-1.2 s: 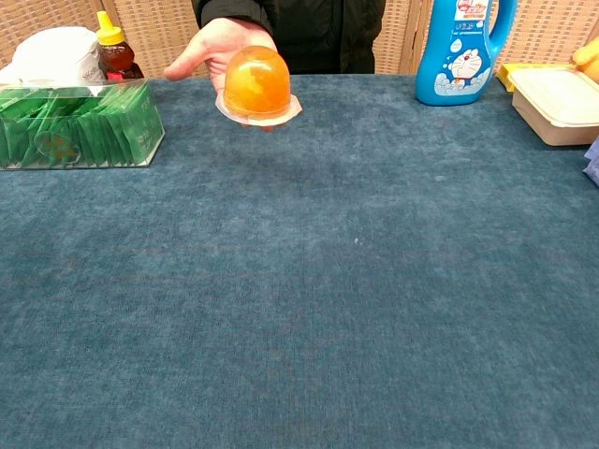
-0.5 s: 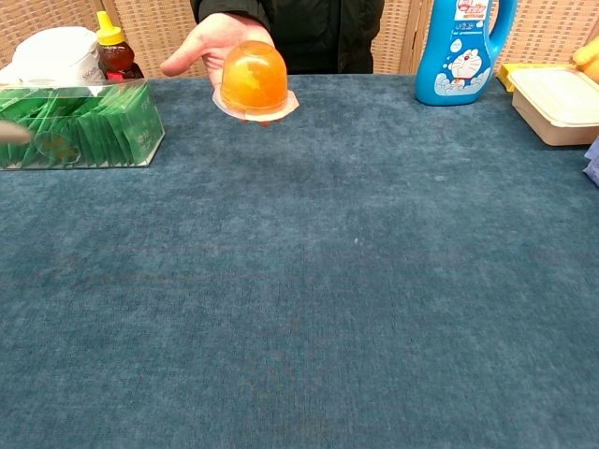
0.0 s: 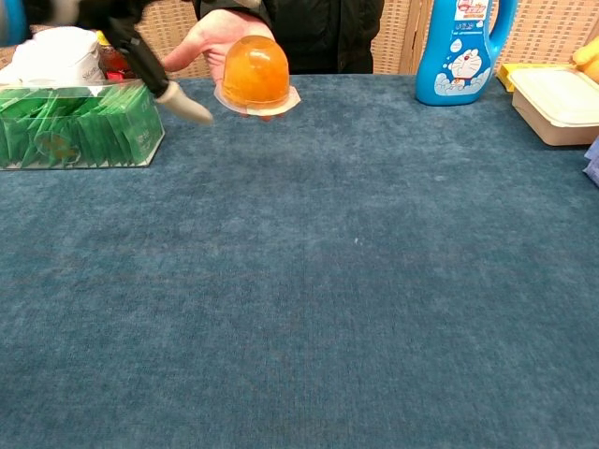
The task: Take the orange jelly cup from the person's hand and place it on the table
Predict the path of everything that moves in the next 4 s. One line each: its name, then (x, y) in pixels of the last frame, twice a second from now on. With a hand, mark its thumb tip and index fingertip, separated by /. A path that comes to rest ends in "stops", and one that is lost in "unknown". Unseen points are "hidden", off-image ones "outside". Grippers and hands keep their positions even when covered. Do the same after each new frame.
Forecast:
orange jelly cup: (256, 77) (263, 65) (259, 56) (266, 40) (273, 8) (214, 68) (171, 145) (174, 190) (177, 196)
five-fingered robot hand: (212, 121)/(259, 3) (257, 100)/(285, 2) (268, 97)/(282, 23) (277, 84)/(288, 12) (277, 47)/(292, 2) (218, 108)/(237, 53) (173, 184)/(195, 117) (131, 209)/(159, 123) (71, 193)/(106, 75)
human hand: (162, 66)/(229, 107) (166, 59)/(238, 98) (160, 55)/(236, 89) (160, 48)/(248, 81) (165, 46)/(263, 80) (161, 41)/(259, 85) (157, 36)/(253, 84) (154, 32)/(249, 75) (150, 28)/(244, 70)

